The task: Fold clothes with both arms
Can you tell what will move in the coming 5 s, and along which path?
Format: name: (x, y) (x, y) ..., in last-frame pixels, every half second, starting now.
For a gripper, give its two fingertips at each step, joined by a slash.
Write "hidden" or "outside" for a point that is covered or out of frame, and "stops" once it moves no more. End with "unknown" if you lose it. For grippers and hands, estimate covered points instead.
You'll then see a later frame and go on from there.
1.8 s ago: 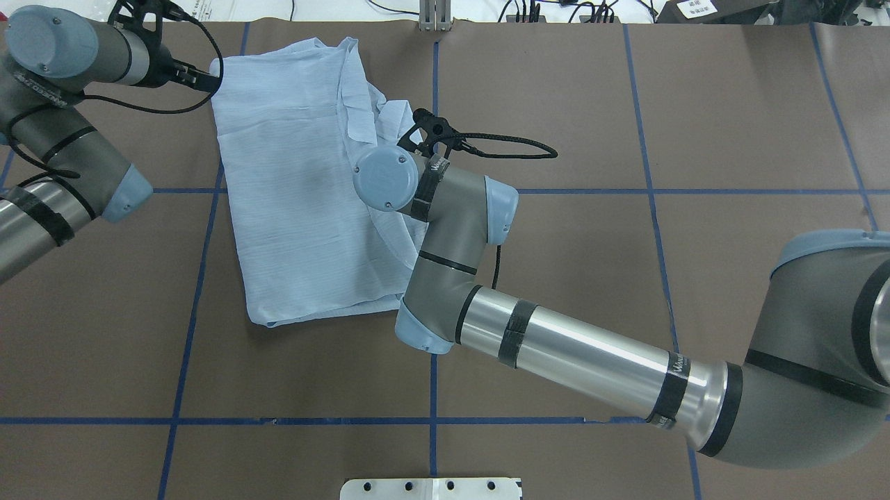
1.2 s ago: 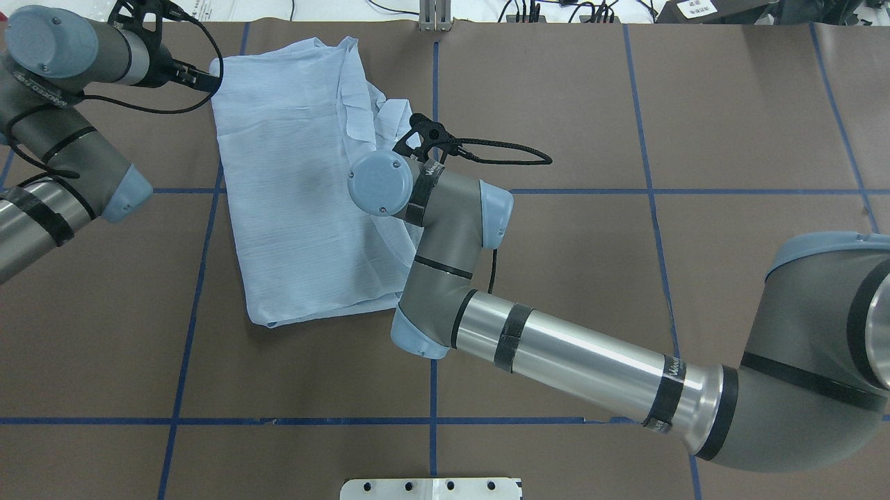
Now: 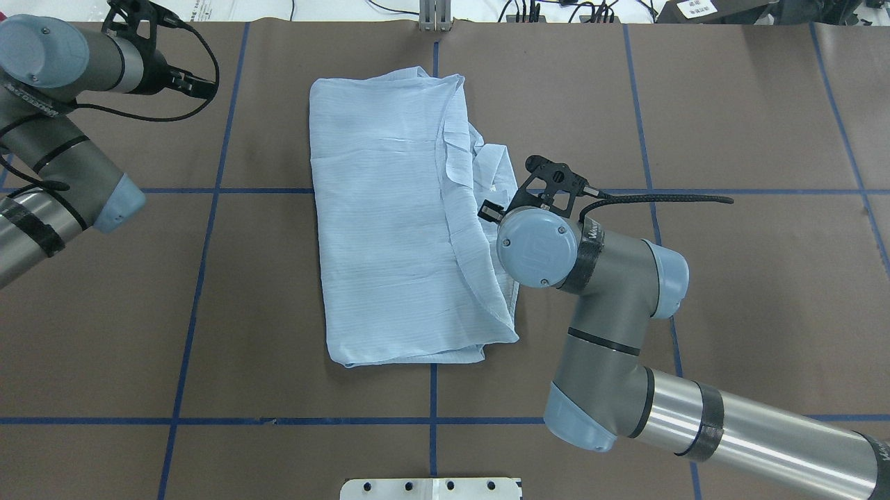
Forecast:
robot's left gripper: (167, 67)/(213, 88) (166, 68)/(212, 88) (161, 73)/(207, 93) (157, 76)/(203, 96) (157, 76)/(203, 96) (159, 76)/(205, 96) (163, 75)/(209, 96) (207, 132)/(251, 140) (287, 265)/(336, 264) (313, 327)/(364, 327) (319, 333)/(359, 333)
robot's right gripper: (512, 221)/(526, 227) (457, 231)/(508, 239) (439, 261)/(489, 253) (454, 269)/(502, 254) (464, 270)/(511, 254) (513, 246)/(559, 227) (574, 253)/(625, 234) (520, 244)/(575, 243) (512, 242)/(566, 249) (512, 245)/(565, 253) (511, 249)/(564, 256)

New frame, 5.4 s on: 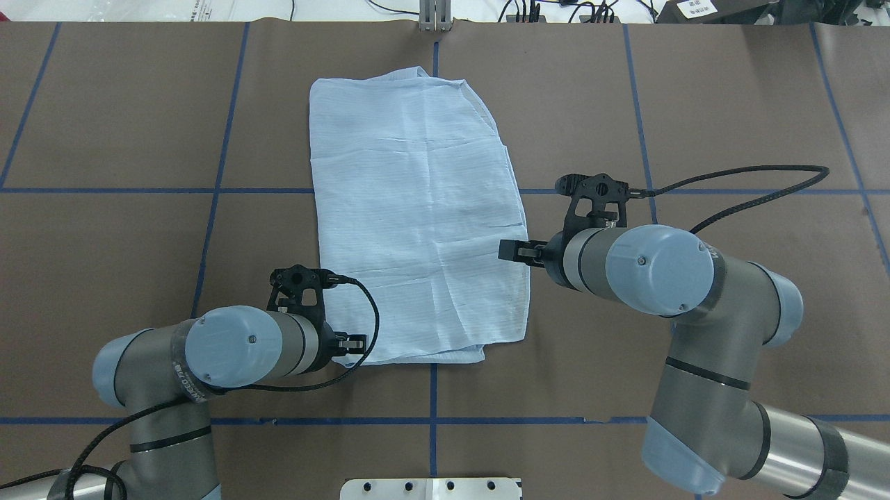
light blue shirt: (416, 221) (416, 221) (416, 221) (416, 221) (416, 221) (416, 221) (416, 221) (416, 221) (417, 221) (415, 244) (405, 283)
robot's left gripper: (325, 342)/(360, 343) (334, 345)/(352, 346) (342, 342)/(343, 342) (344, 340)/(344, 340) (345, 339)/(345, 339) (345, 339)/(346, 339) (345, 339)/(345, 339) (346, 339)/(346, 339) (350, 339)/(350, 339) (355, 352)/(356, 352) (334, 381)/(334, 381)
robot's right gripper: (511, 251)/(564, 258) (508, 257)/(561, 267) (486, 293)/(530, 313) (467, 333)/(502, 360) (457, 335)/(490, 363) (455, 336)/(486, 363) (460, 343)/(468, 350) (461, 340)/(462, 341) (464, 329)/(465, 329) (481, 349)/(481, 349) (485, 354)/(485, 355)

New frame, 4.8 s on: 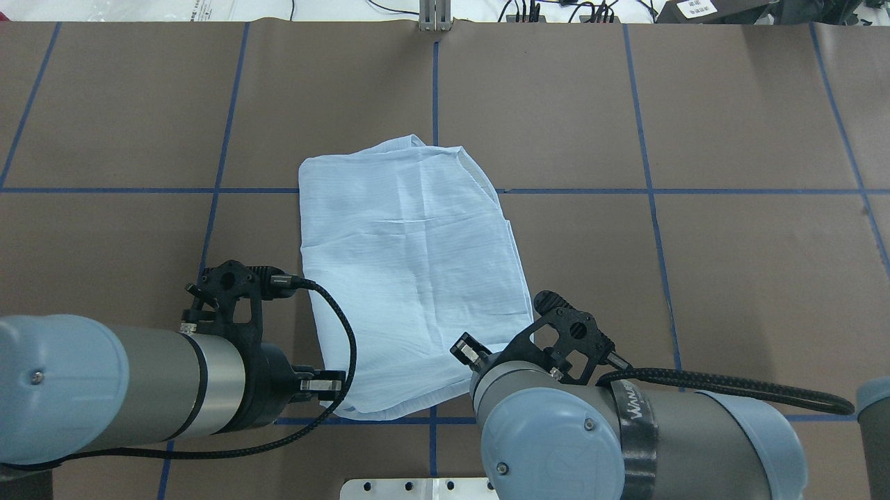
light blue shirt: (410, 279) (405, 267) (405, 245) (397, 224) (390, 213) stops
robot's left gripper: (337, 380)/(337, 380) (332, 331)/(332, 331) (309, 212)/(309, 212) (308, 149)/(308, 149) (298, 143)/(309, 144) (279, 133)/(323, 140) (277, 149)/(324, 157) (282, 142)/(328, 152) (242, 92)/(289, 104) (199, 63)/(248, 82) (63, 55)/(117, 89)
robot's right gripper: (491, 365)/(491, 365) (454, 297)/(454, 297) (432, 212)/(433, 212) (418, 159)/(418, 160) (415, 139)/(416, 140) (400, 106)/(439, 127) (436, 106)/(482, 126) (441, 105)/(487, 125) (445, 101)/(492, 120) (516, 95)/(566, 107) (727, 97)/(786, 89)

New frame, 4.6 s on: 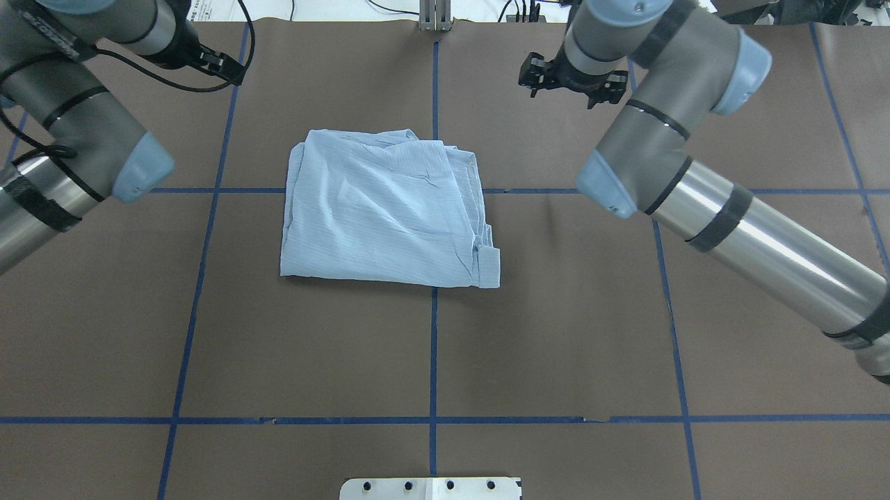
robot's left gripper: (185, 60)/(236, 80) (40, 59)/(94, 94) outside outside outside outside outside stops
robot's right gripper: (539, 94)/(591, 103) (759, 101)/(818, 91) outside outside stops

